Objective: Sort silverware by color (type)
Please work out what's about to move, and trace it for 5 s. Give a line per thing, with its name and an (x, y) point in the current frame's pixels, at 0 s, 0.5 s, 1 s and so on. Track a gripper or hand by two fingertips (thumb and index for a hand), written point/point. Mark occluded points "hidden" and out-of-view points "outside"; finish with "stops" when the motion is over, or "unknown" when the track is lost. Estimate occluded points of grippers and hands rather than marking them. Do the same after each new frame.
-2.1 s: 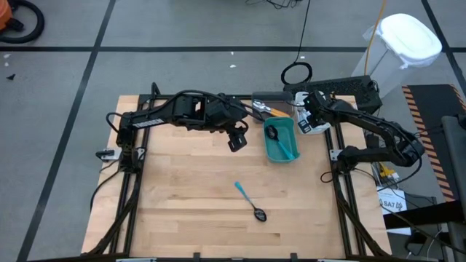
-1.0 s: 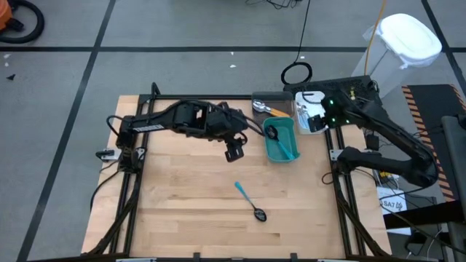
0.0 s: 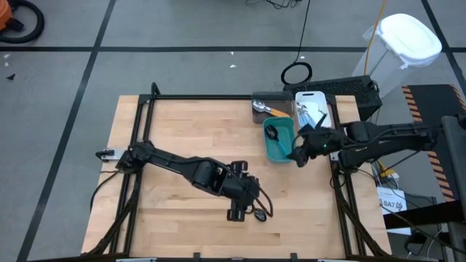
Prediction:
black spoon with teal handle: (251, 202) (251, 202) (251, 202) (251, 202) (251, 202) hidden hidden (245, 199) (249, 193) (265, 173) (284, 149)
robot's left gripper: (251, 186)/(250, 201) (251, 193)/(247, 206) (251, 201)/(245, 212) (258, 197)/(252, 206) (256, 201)/(250, 210) (253, 203)/(249, 208) (252, 204)/(250, 207) (252, 205)/(252, 205) (252, 197)/(252, 197) (269, 173)/(269, 174) (293, 146)/(293, 146)
robot's right gripper: (287, 156)/(292, 152) (292, 172)/(295, 165) (301, 182)/(302, 173) (305, 180)/(306, 172) (306, 179)/(307, 170) (306, 178)/(306, 169) (305, 178)/(306, 169) (304, 175)/(305, 166) (305, 173)/(308, 165) (311, 152)/(314, 145) (311, 150)/(314, 141)

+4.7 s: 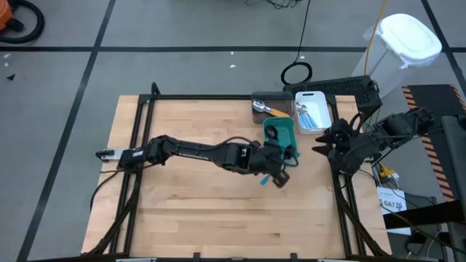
black spoon with teal handle: (274, 163) (288, 142) (292, 131) (293, 126) (294, 127) (299, 126) (305, 123) (308, 124) (291, 132) (285, 132) (281, 140)
hand on the right: outside outside outside outside outside (118, 36)/(114, 43) (201, 1)/(197, 6) outside (388, 32)/(383, 43) (396, 36)/(387, 45) (396, 28)/(389, 36)
robot's left gripper: (280, 162)/(280, 162) (297, 137)/(297, 137) (296, 120)/(297, 120) (295, 116)/(295, 116) (296, 115)/(297, 115) (296, 126)/(301, 127) (284, 135)/(290, 139) (273, 139)/(276, 146) (253, 149)/(255, 156) (237, 158)/(238, 166) (234, 155)/(235, 162)
robot's right gripper: (312, 149)/(315, 141) (311, 150)/(314, 141) (306, 151)/(309, 142) (300, 148)/(304, 139) (299, 147)/(300, 144) (303, 145)/(303, 145) (311, 139)/(311, 139) (313, 147)/(313, 147) (299, 160)/(299, 160) (297, 153)/(297, 153) (288, 160)/(288, 160)

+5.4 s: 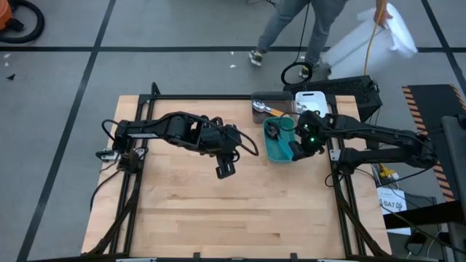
white trash can: (370, 44) (363, 31) (321, 10) (265, 8) (208, 7) (131, 12) (40, 38) (6, 96) hidden hidden hidden
hand on the left: outside outside (242, 4)/(240, 7) (196, 8)/(193, 12) (149, 13)/(146, 17) (109, 24)/(107, 28) (57, 34)/(53, 39) outside outside outside outside
robot's right gripper: (292, 159)/(292, 159) (290, 161)/(291, 161) (289, 159)/(289, 159) (288, 159)/(289, 159) (287, 157)/(290, 158) (288, 155)/(289, 155) (287, 153)/(287, 153) (287, 147)/(290, 147) (284, 147)/(287, 147) (287, 136)/(287, 136) (291, 139)/(291, 138)

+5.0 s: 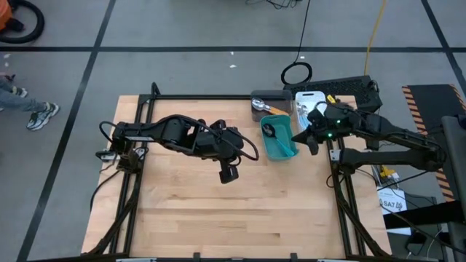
robot's left gripper: (242, 153)/(242, 154) (242, 147)/(242, 148) (243, 147)/(243, 148) (243, 147)/(243, 147) (241, 151)/(241, 151) (233, 165)/(233, 166) (231, 157)/(231, 158) (222, 117)/(222, 117) (231, 112)/(231, 112) (232, 124)/(232, 125) (238, 148)/(238, 148)
robot's right gripper: (291, 139)/(291, 138) (294, 145)/(294, 145) (295, 151)/(295, 151) (296, 154)/(296, 154) (293, 150)/(293, 150) (292, 159)/(292, 159) (283, 145)/(283, 145) (285, 119)/(285, 119) (284, 116)/(284, 115) (294, 128)/(294, 128) (306, 140)/(306, 140)

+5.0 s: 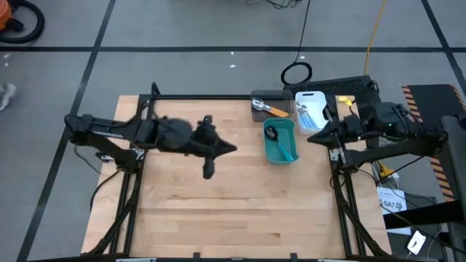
robot's left gripper: (238, 148)/(238, 148) (195, 140)/(195, 141) (184, 144)/(184, 144) (177, 142)/(177, 143) (174, 146)/(174, 146) (178, 145)/(178, 145) (182, 150)/(182, 150) (184, 156)/(184, 156) stops
robot's right gripper: (306, 140)/(306, 140) (296, 152)/(296, 152) (288, 159)/(288, 159) (285, 160)/(285, 160) (284, 163)/(284, 163) stops

